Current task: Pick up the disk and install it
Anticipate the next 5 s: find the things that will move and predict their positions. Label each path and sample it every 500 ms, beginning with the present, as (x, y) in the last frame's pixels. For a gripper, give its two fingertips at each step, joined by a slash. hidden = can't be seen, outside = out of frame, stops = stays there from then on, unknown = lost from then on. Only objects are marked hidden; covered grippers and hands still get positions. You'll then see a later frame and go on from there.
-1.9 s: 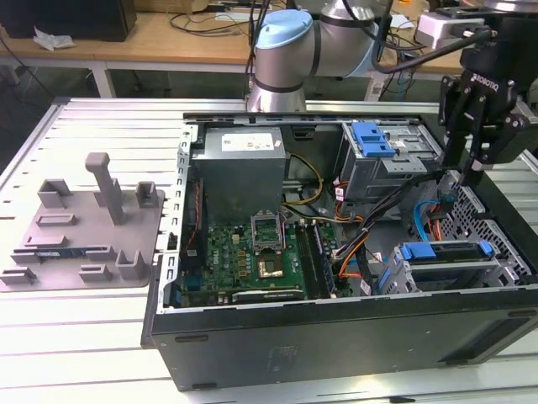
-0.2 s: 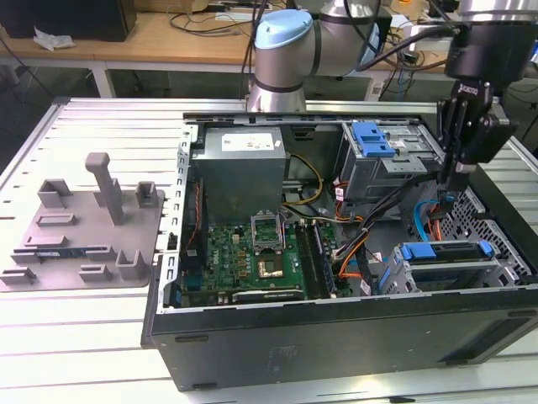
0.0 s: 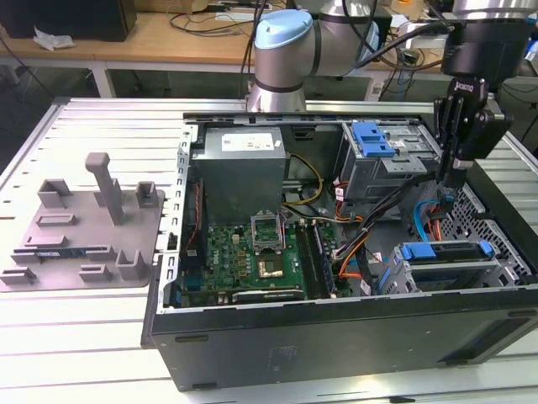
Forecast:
gripper: (445, 180)/(451, 186) (446, 183)/(453, 188) (445, 187)/(451, 192) (443, 188)/(449, 193) (442, 184)/(447, 189) (443, 186)/(449, 190) (442, 188)/(448, 193) stops

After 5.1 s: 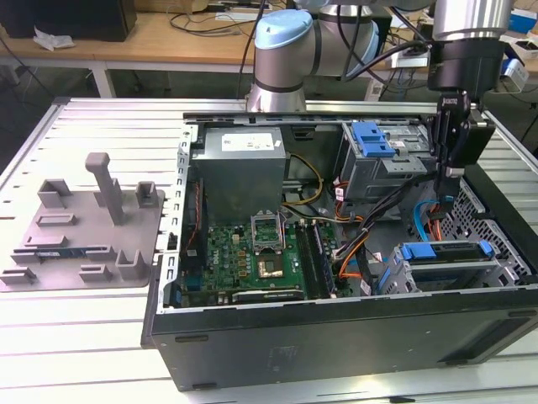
gripper: (442, 191)/(447, 195) (444, 193)/(446, 194) (444, 193)/(447, 195) (448, 192)/(451, 194) (453, 201)/(456, 203) (456, 208)/(458, 210) (455, 209)/(457, 212) (454, 207)/(457, 210) (456, 207)/(459, 209) stops

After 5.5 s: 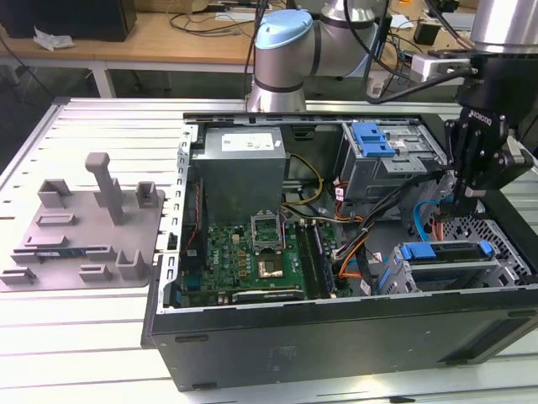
black drive power connector with orange wires: (446, 217) (448, 219) (450, 220) (452, 222) (453, 225) (453, 227) (454, 229) (455, 231) (453, 230) stops
gripper: (459, 206)/(461, 209) (461, 210)/(463, 213) (463, 214)/(465, 217) (464, 216)/(467, 220) (466, 223)/(469, 226) (466, 225)/(469, 229) (468, 229)/(471, 233) (468, 229)/(471, 234) (466, 229)/(469, 234) stops

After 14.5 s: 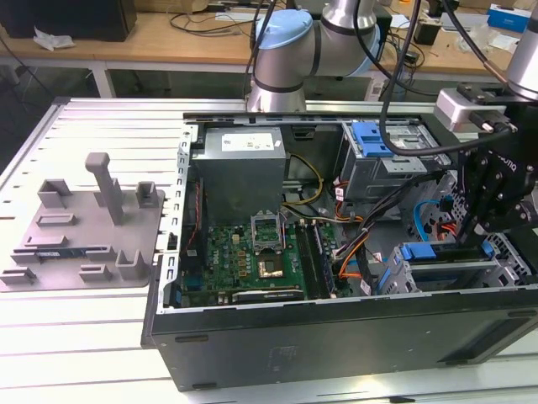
black drive power connector with orange wires: (452, 236) (452, 236) (453, 235) (454, 233) (459, 228) stops
gripper: (465, 236)/(467, 240) (464, 237)/(467, 241) (463, 238)/(466, 243) (465, 236)/(467, 240) (473, 226)/(476, 230) (473, 226)/(477, 230) (469, 220)/(472, 224) (469, 220)/(472, 224) (469, 222)/(472, 226) (470, 224)/(473, 228) (470, 227)/(473, 231)

